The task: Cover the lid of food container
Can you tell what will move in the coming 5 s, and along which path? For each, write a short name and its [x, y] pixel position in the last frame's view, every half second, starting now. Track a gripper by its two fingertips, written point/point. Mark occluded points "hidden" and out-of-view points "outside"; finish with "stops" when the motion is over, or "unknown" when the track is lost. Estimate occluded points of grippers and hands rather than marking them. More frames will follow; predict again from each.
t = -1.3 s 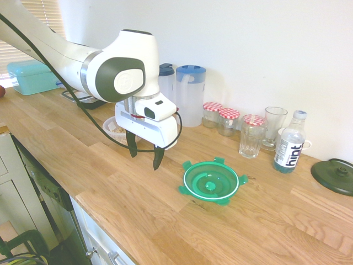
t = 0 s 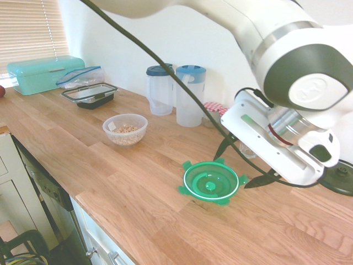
green plastic container lid: [211, 181] [211, 181] [211, 181] [208, 179] [207, 179] [206, 179] [204, 176] [211, 140] [200, 117] [178, 106] [153, 98]
robot gripper: [214, 160]/[244, 188] [219, 175]/[244, 203] [208, 170]/[228, 196] [205, 165]/[223, 190] [208, 174]/[221, 192] [211, 184]/[217, 193] [212, 185]/[214, 190] [221, 144]/[225, 152] [209, 115]/[214, 120] [184, 97]/[192, 98] [155, 84]/[161, 82]

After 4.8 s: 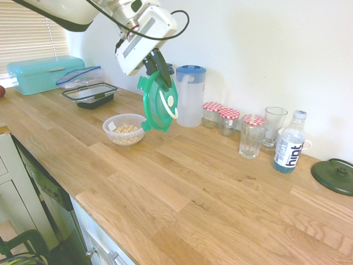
green plastic container lid: [159, 102] [144, 93] [138, 95] [127, 104] [121, 108] [123, 109] [124, 112] [124, 114] [123, 117] [122, 119] [122, 122]
robot gripper: [164, 89]/[170, 87] [143, 78]/[148, 74] [134, 82]/[138, 78] [122, 92]/[126, 88] [116, 96]/[120, 92] [117, 98]/[122, 93] [118, 101]/[122, 96] [116, 105]/[120, 98] [111, 110]/[115, 99] [106, 115]/[110, 100] [91, 115]/[101, 102]

